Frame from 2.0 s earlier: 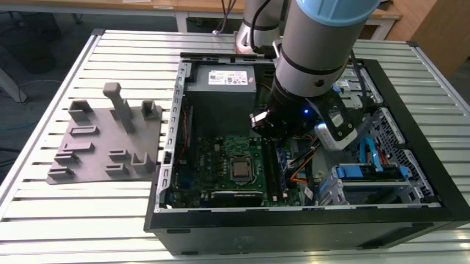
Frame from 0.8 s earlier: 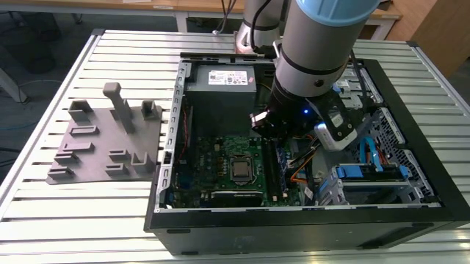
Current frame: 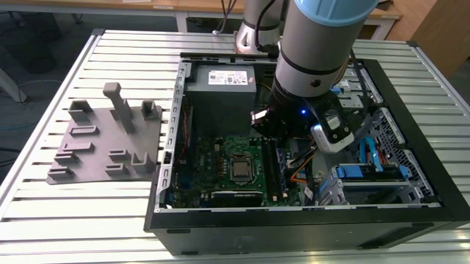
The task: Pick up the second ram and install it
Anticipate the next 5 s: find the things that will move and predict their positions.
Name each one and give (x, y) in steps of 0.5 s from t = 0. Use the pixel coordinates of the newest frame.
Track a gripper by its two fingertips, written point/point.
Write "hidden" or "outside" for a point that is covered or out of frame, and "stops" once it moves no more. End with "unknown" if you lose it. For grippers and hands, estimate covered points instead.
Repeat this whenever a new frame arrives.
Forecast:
blue RAM stick: (279, 147) (279, 148) (279, 148) (279, 149) (279, 150) (278, 151) (278, 152) (278, 154) (275, 155) (272, 157) (272, 158)
gripper: (281, 145)/(280, 145) (281, 145)/(280, 145) (280, 146)/(280, 146) (280, 147)/(280, 147) (280, 147)/(279, 147) (279, 148)/(279, 148) (279, 149)/(279, 149) (279, 150)/(278, 150) (276, 152)/(275, 152) (273, 154)/(273, 154) (273, 156)/(273, 156)

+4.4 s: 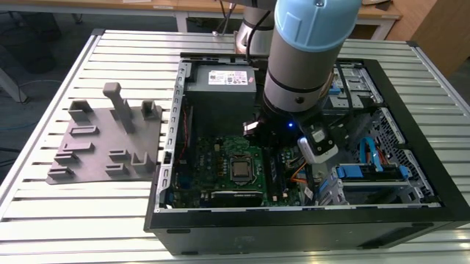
gripper: (273, 153)/(273, 153) (273, 155)/(273, 155) (273, 158)/(273, 158) (273, 161)/(273, 161) (273, 162)/(273, 162) stops

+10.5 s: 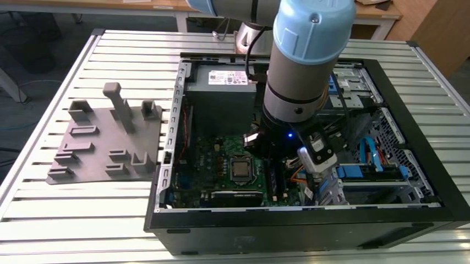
gripper: (273, 165)/(273, 165) (273, 165)/(273, 165) (273, 165)/(272, 165) (272, 166)/(272, 166) (272, 166)/(272, 166) (274, 166)/(270, 166) (276, 162)/(272, 162) (276, 156)/(274, 156) stops

